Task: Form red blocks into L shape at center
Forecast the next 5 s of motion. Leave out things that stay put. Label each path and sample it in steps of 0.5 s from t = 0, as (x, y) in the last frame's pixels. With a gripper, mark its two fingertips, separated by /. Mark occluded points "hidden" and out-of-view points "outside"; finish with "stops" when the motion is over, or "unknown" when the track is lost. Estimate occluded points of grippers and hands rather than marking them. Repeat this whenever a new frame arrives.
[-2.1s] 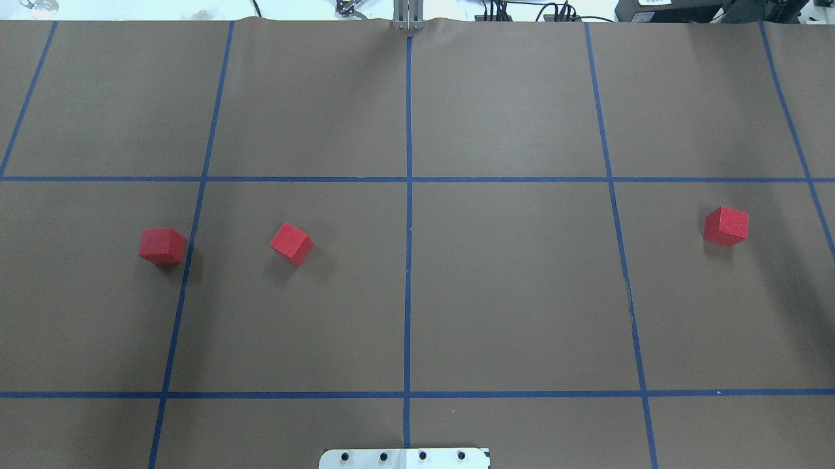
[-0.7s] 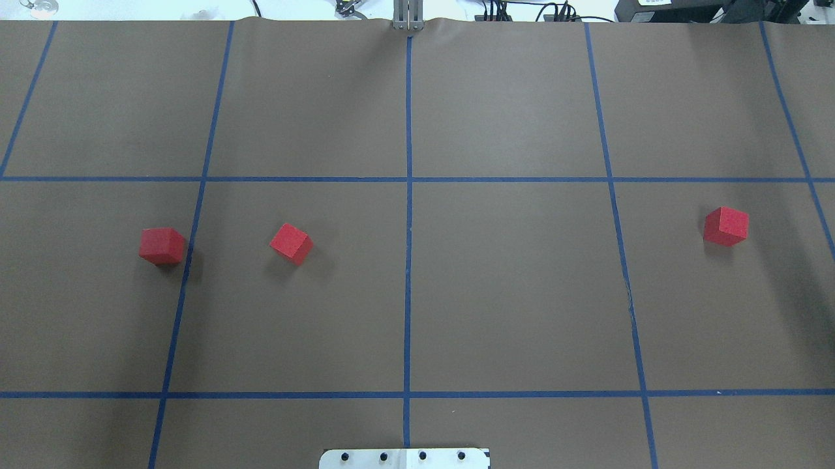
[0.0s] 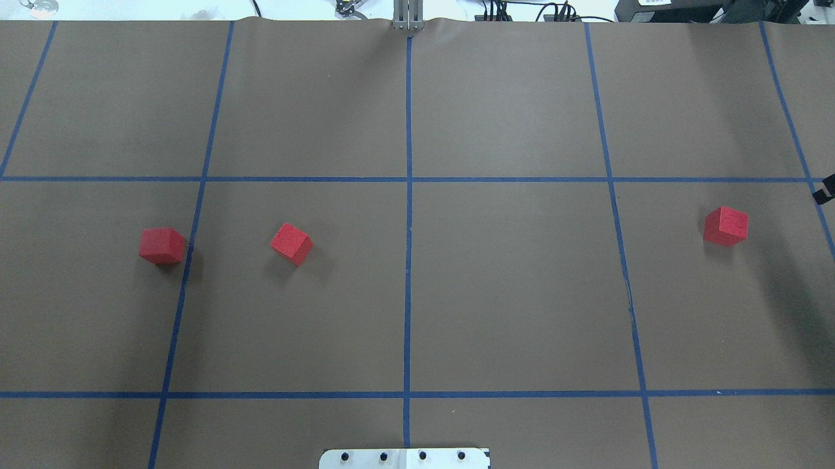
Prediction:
red cube: (725, 227) (725, 227) (725, 227) (725, 227) (723, 227) (718, 228) (661, 213) (548, 214) (455, 246) (434, 254) (413, 262)
robot's right gripper: (820, 199)/outside (768, 199)/(813, 203) (735, 197)/(781, 208) (717, 206)/(763, 217) (709, 214)/(754, 224) (712, 223)/(738, 228) (653, 204)/(679, 208) (534, 206)/(562, 209) (434, 245)/(464, 246) (394, 259)/(423, 259) (394, 261)/(422, 261)

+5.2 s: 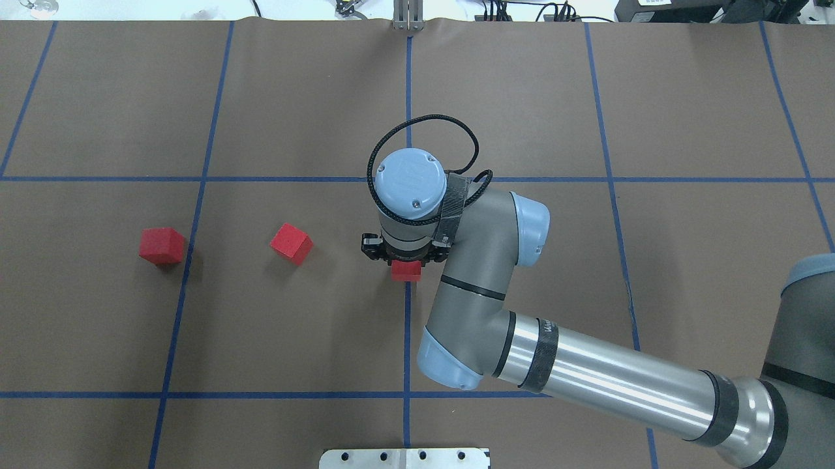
robot's left gripper: outside outside outside outside outside outside outside/(7, 169) (142, 203)/(189, 168) (223, 235)/(267, 200) (259, 243)/(302, 213) (270, 260)/(310, 228)
robot's right gripper: (395, 261)/(423, 262) (395, 265)/(423, 266) (395, 267)/(423, 268) (395, 270)/(423, 270) (386, 270)/(432, 271) (405, 244)/(455, 247) (491, 213)/(542, 219) (552, 195)/(603, 199) (584, 198)/(633, 202) (592, 196)/(641, 201) (592, 195)/(641, 200)

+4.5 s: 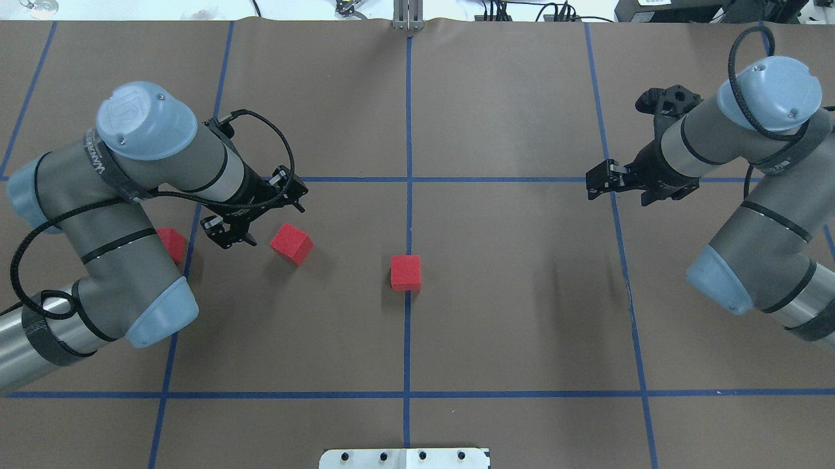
red cube: (291, 244) (291, 244) (291, 244) (296, 242) (314, 232) (363, 209) (390, 211) (397, 222) (401, 231) (405, 240) (406, 242)
robot's left gripper: (257, 242)/(301, 213) (270, 260)/(310, 228) (270, 261)/(309, 230) (279, 257)/(314, 229) (301, 242)/(323, 225) (353, 212)/(380, 205) (378, 206)/(406, 209) (389, 225)/(416, 227) (394, 237)/(421, 239) stops

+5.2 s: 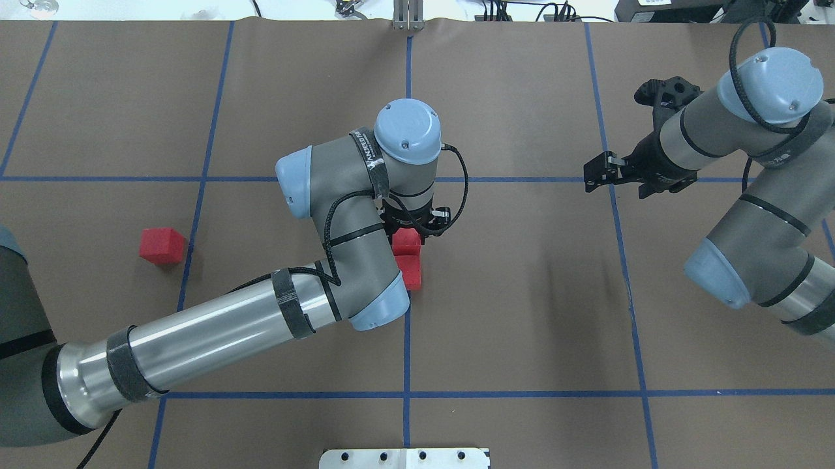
robot's left gripper: (394, 241)/(422, 242) (396, 244)/(424, 245) (394, 246)/(421, 247) (395, 250)/(422, 250) (395, 251)/(422, 252) (395, 251)/(422, 252) (394, 252)/(423, 253) (385, 248)/(434, 249) (307, 253)/(360, 252) (169, 247)/(223, 250) (102, 233)/(154, 237)

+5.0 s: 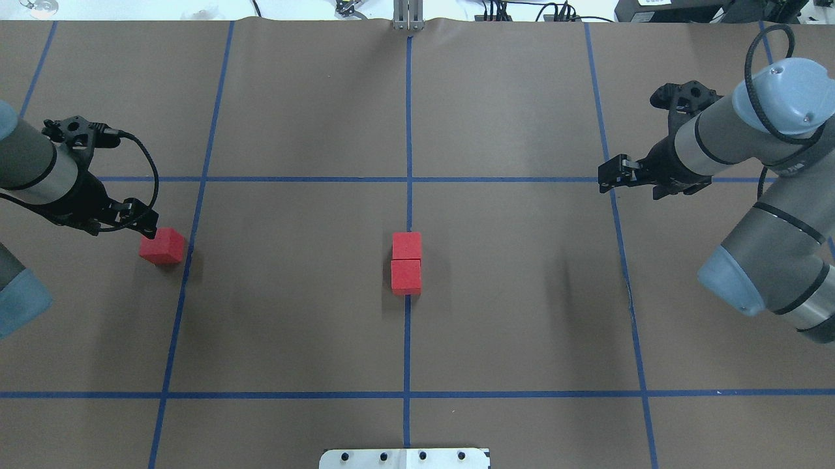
red cube: (163, 246) (163, 246) (163, 246) (163, 246) (164, 246) (171, 244) (199, 238) (253, 231) (326, 223) (357, 224) (363, 231)
robot's left gripper: (103, 232)/(155, 236) (121, 228)/(168, 224) (125, 230)/(172, 224) (130, 235)/(177, 229) (142, 243)/(184, 238) (148, 241)/(176, 237) (159, 230)/(189, 218) (259, 241)/(284, 221) (334, 233)/(350, 210) (353, 235)/(361, 210) (358, 245)/(362, 219)
robot's right gripper: (604, 189)/(653, 195) (622, 201)/(669, 206) (623, 201)/(670, 206) (624, 201)/(671, 206) (624, 202)/(671, 207) (624, 202)/(671, 207) (625, 203)/(671, 208) (628, 203)/(675, 208) (643, 201)/(690, 207) (650, 202)/(698, 209) (651, 202)/(698, 209)

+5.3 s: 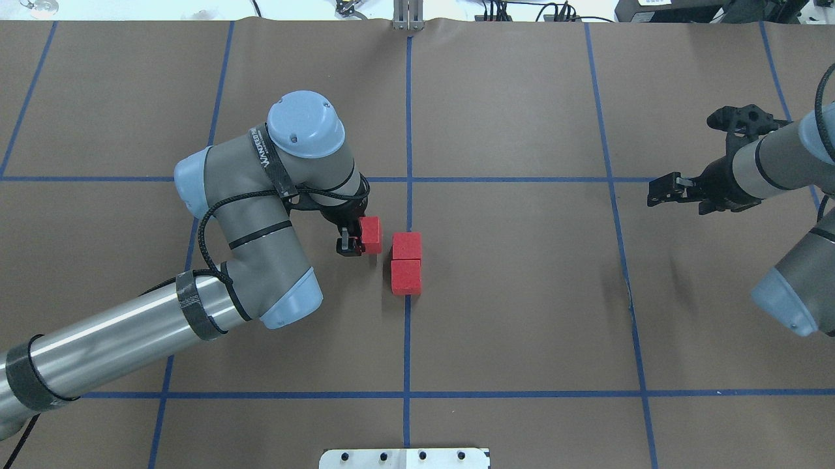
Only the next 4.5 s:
red cube: (367, 234) (371, 237) (374, 240) (375, 245) (376, 249) stops
robot's left gripper: (361, 250)/(363, 224) (366, 250)/(365, 224) (371, 256)/(370, 230) (373, 260)/(372, 233) (374, 265)/(373, 239) stops

